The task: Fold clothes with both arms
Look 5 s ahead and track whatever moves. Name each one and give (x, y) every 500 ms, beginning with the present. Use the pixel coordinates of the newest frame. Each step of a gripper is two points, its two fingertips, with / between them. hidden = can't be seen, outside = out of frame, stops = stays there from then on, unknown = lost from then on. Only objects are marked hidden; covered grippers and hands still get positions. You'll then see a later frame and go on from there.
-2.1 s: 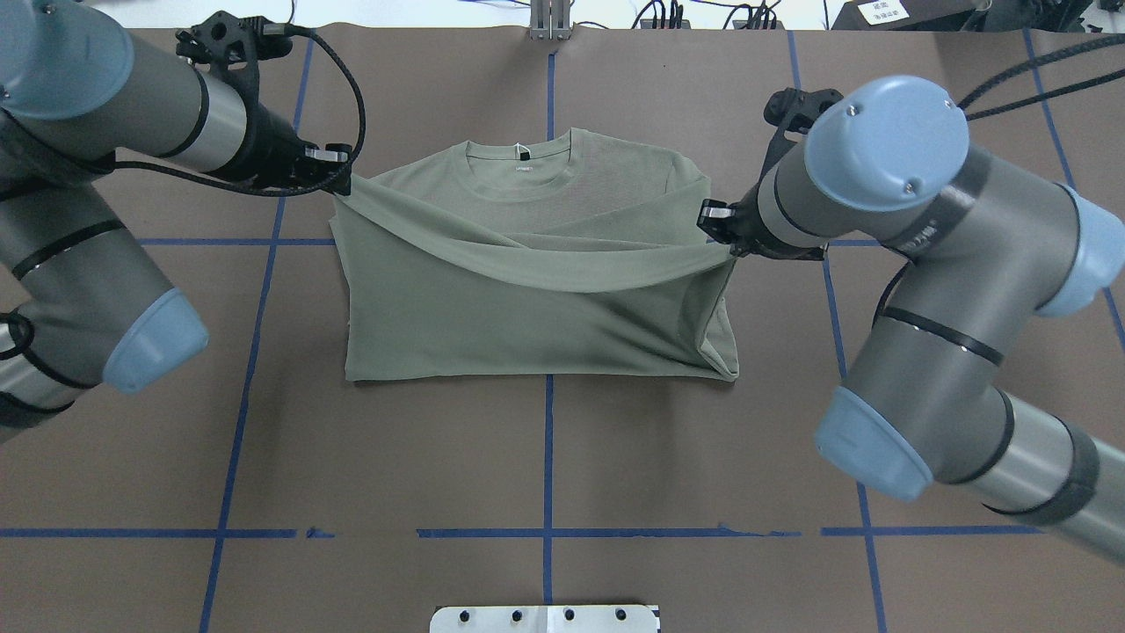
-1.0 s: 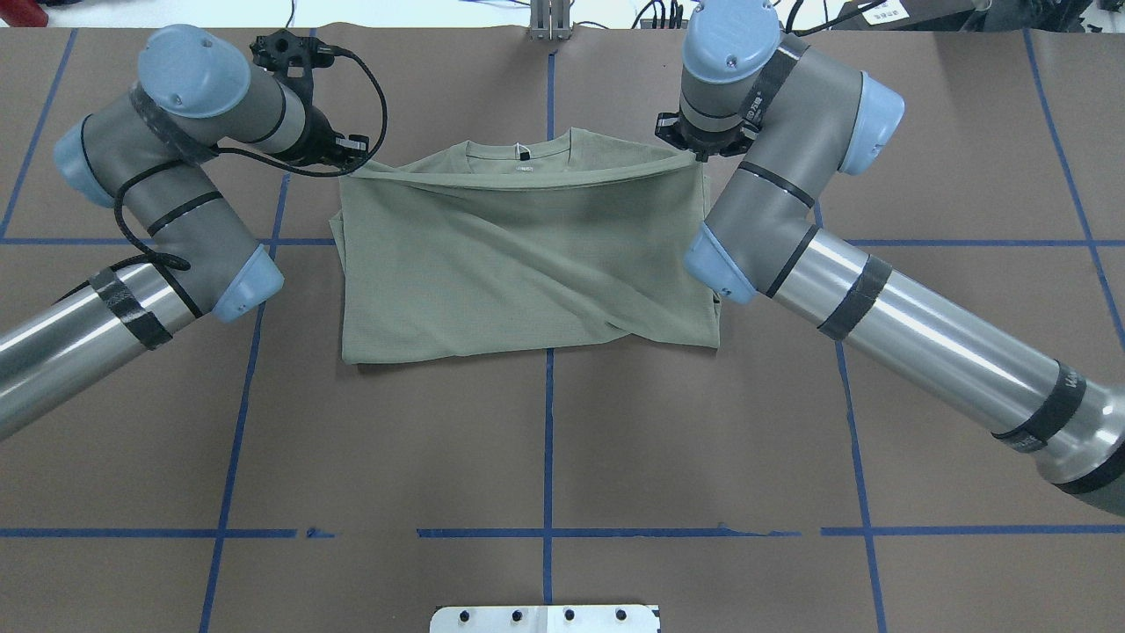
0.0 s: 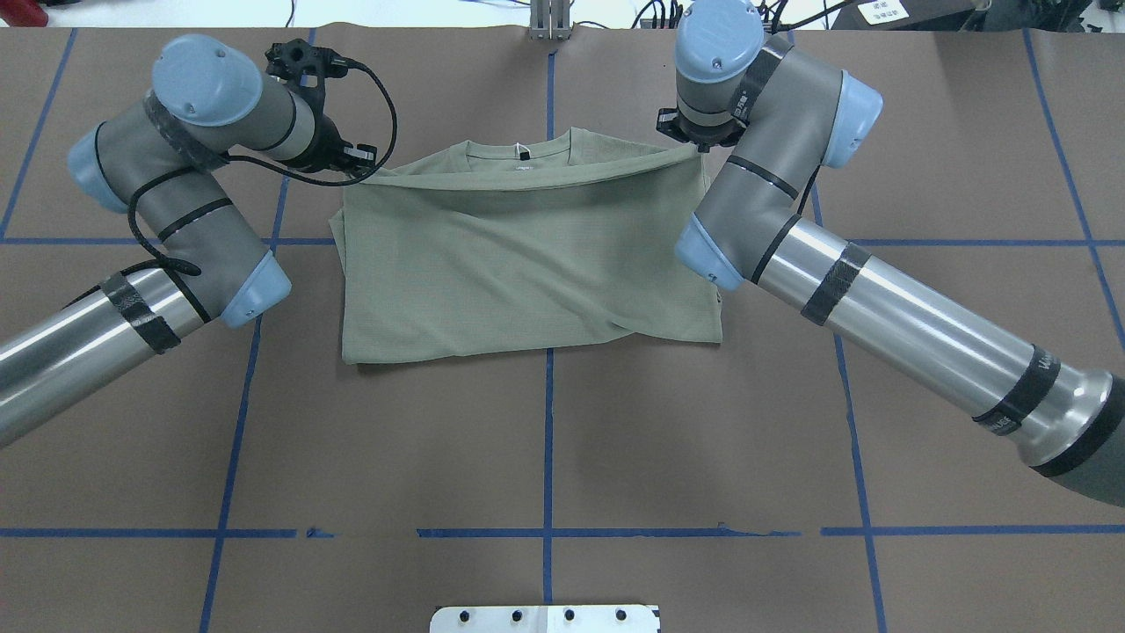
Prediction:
olive green T-shirt: (531, 251) (531, 251) (531, 251) (531, 251) (531, 251) (531, 251) (531, 251) (531, 251) (531, 251) (514, 243) (478, 225)
robot's left gripper: (357, 170)/(360, 170) (351, 167)/(364, 169) (327, 173)/(381, 185) (293, 219)/(350, 225) (301, 298)/(356, 302) (326, 334)/(376, 334) (339, 337)/(371, 336) (346, 343)/(370, 343) (354, 348)/(365, 348) (341, 324)/(342, 324) (271, 214)/(272, 214)
robot's right gripper: (703, 145)/(705, 146) (699, 145)/(711, 146) (713, 110)/(764, 109) (789, 87)/(852, 77) (856, 82)/(918, 68) (880, 85)/(943, 71) (882, 85)/(945, 70) (879, 88)/(941, 73) stops

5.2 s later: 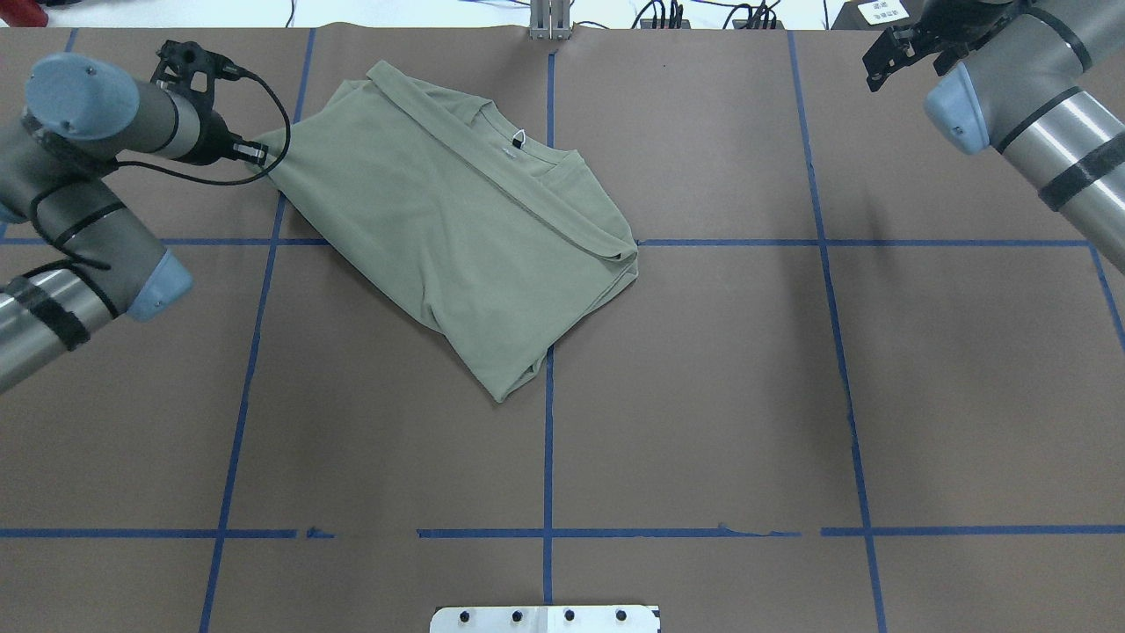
olive green T-shirt: (461, 216) (425, 197) (422, 195) (422, 195) (422, 195) (422, 195) (422, 195) (422, 195) (421, 196) (420, 197) (477, 253)
robot's left gripper: (256, 155)/(258, 155) (248, 73)/(250, 74) (226, 60)/(265, 76) (210, 67)/(264, 84) stops
robot's right gripper: (872, 86)/(934, 71) (860, 84)/(923, 70) (688, 121)/(752, 130) (580, 188)/(635, 212) (566, 220)/(605, 240) (561, 226)/(595, 244) (559, 233)/(588, 248) (560, 238)/(584, 251) (568, 243)/(571, 245) (569, 247)/(570, 247) (623, 326)/(625, 326)

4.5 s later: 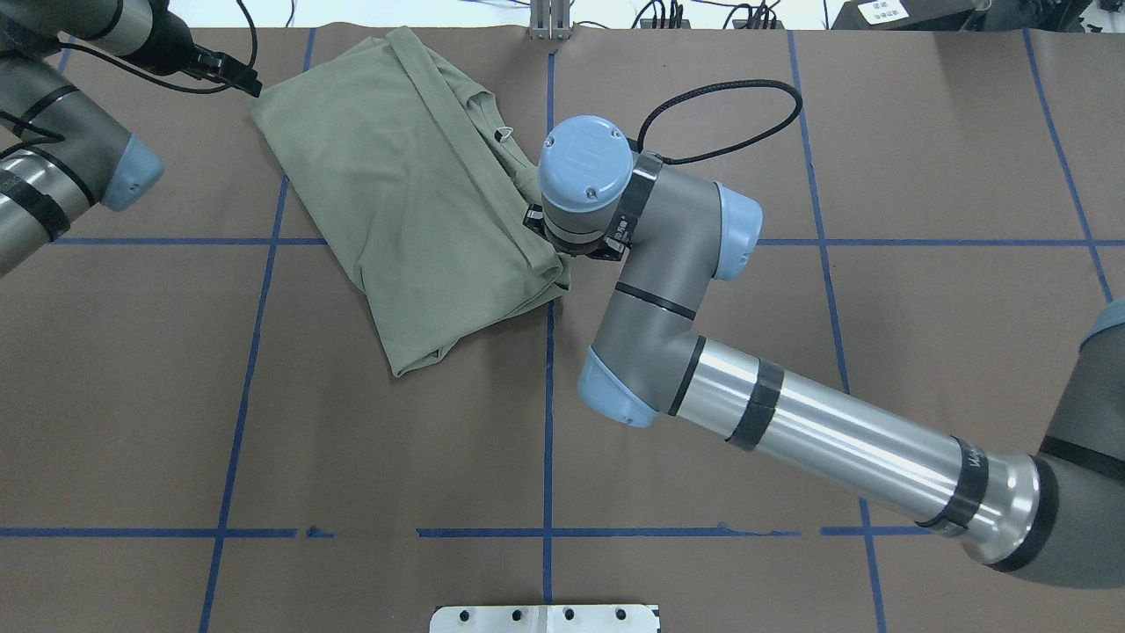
olive green T-shirt: (420, 197) (481, 259) (514, 307) (522, 322) stops
robot's right gripper: (573, 250)/(575, 251) (627, 334)/(629, 335) (635, 421)/(636, 422) (630, 438)/(640, 440) (611, 390)/(671, 384) (566, 383)/(630, 365) (577, 376)/(625, 361) (590, 373)/(628, 360) (624, 363)/(641, 356) (695, 362)/(711, 354) (657, 349)/(685, 335)

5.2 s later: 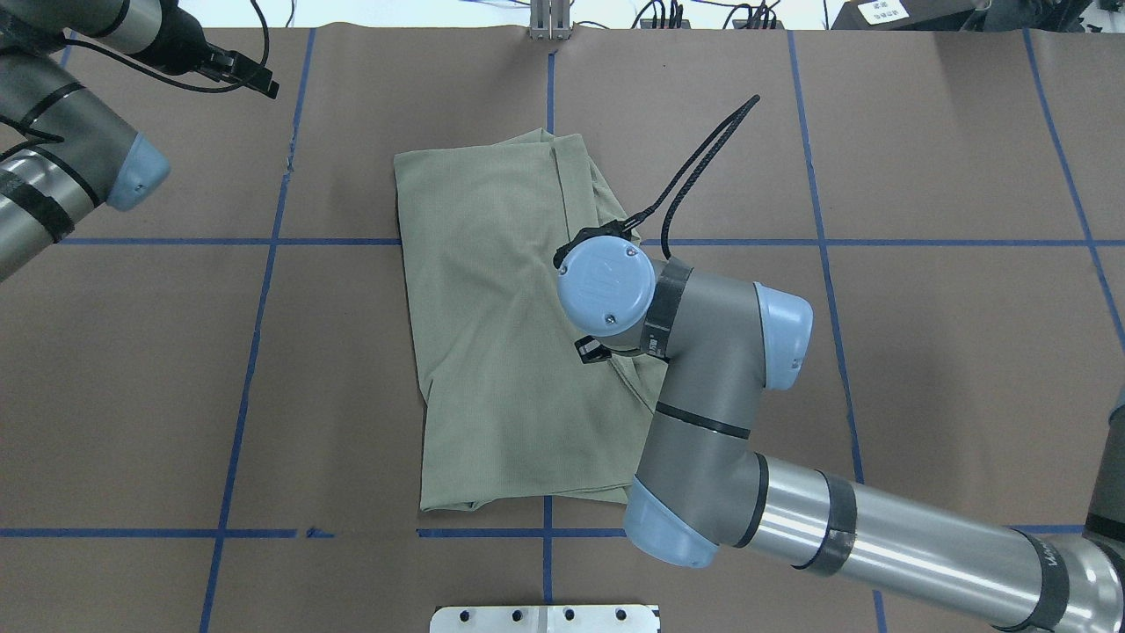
robot's right gripper: (626, 346)/(655, 332) (610, 370)/(635, 357) (619, 370)/(633, 362) (651, 359)/(651, 359) (685, 372)/(705, 360) (648, 355)/(705, 327) (613, 375)/(667, 344) (622, 379)/(662, 353) (643, 364)/(650, 360) (654, 357)/(654, 357) (678, 368)/(693, 359)

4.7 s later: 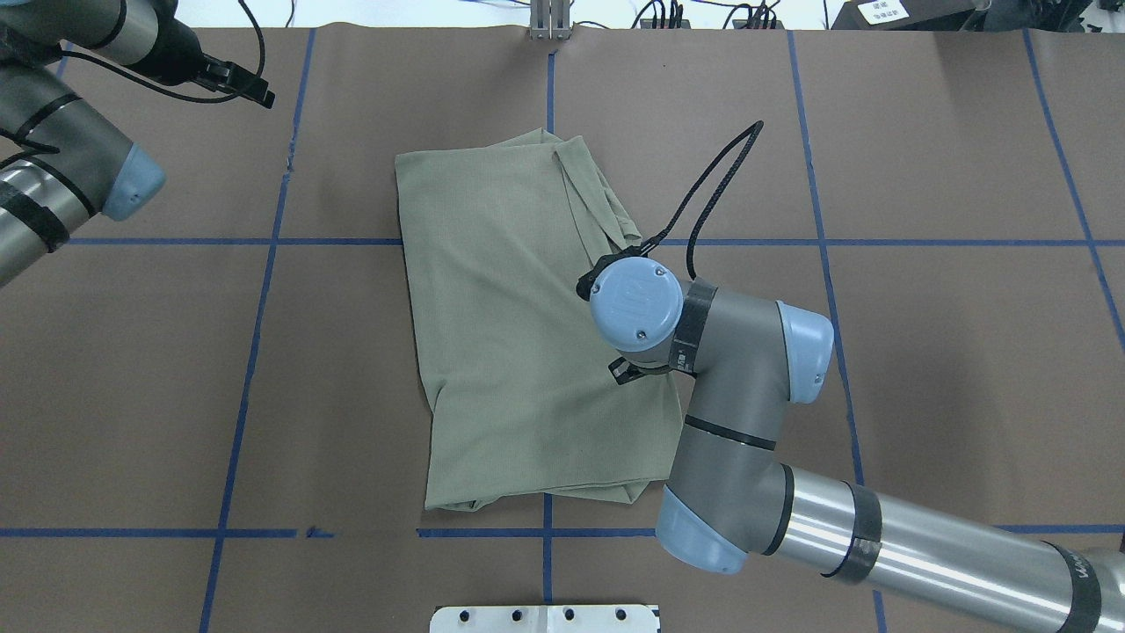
robot's right gripper: (663, 359)/(664, 358) (676, 373)/(709, 353) (655, 345)/(713, 314) (618, 301)/(677, 272) (612, 297)/(669, 272) (623, 299)/(680, 272) (648, 284)/(705, 256) (698, 241)/(755, 212) (636, 206)/(697, 181) (576, 221)/(634, 200) (580, 236)/(636, 214)

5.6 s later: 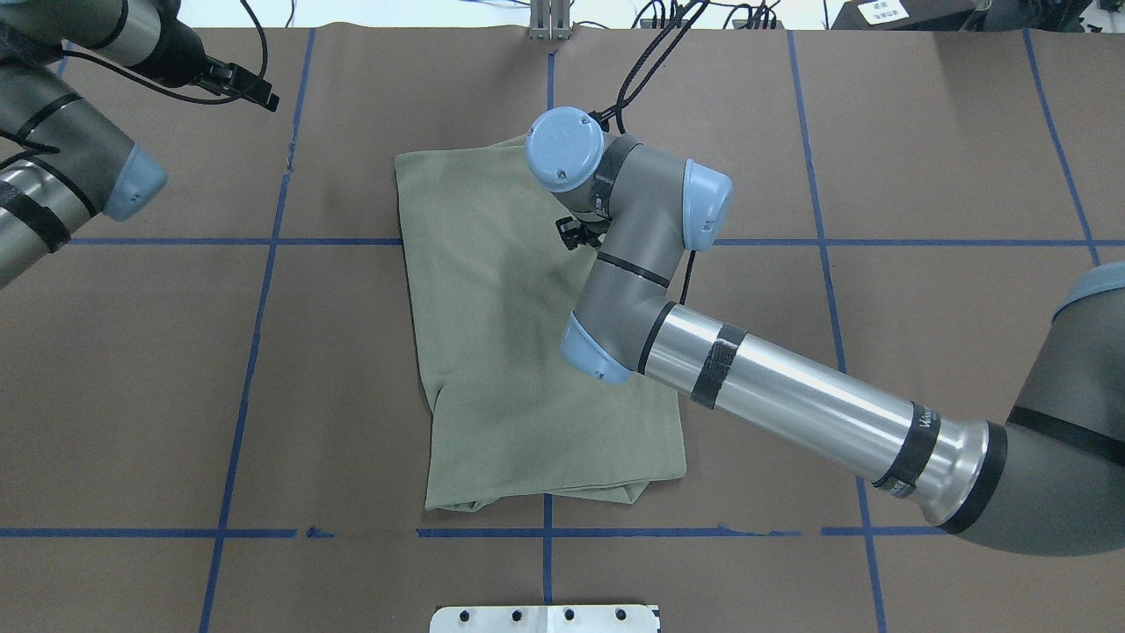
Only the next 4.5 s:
robot's left gripper: (225, 89)/(276, 105) (226, 89)/(276, 104) (229, 88)/(279, 103) (239, 80)/(291, 93) (250, 73)/(301, 86) (251, 74)/(302, 87) (259, 99)/(309, 112) (262, 103)/(312, 117) (263, 108)/(313, 121) (261, 116)/(310, 129)
robot's right gripper: (596, 239)/(650, 214) (636, 213)/(690, 185) (696, 195)/(751, 168) (652, 160)/(711, 139) (580, 145)/(641, 131) (563, 157)/(621, 142) (546, 156)/(596, 141) (539, 150)/(578, 139) (550, 166)/(583, 155) (564, 162)/(581, 156)

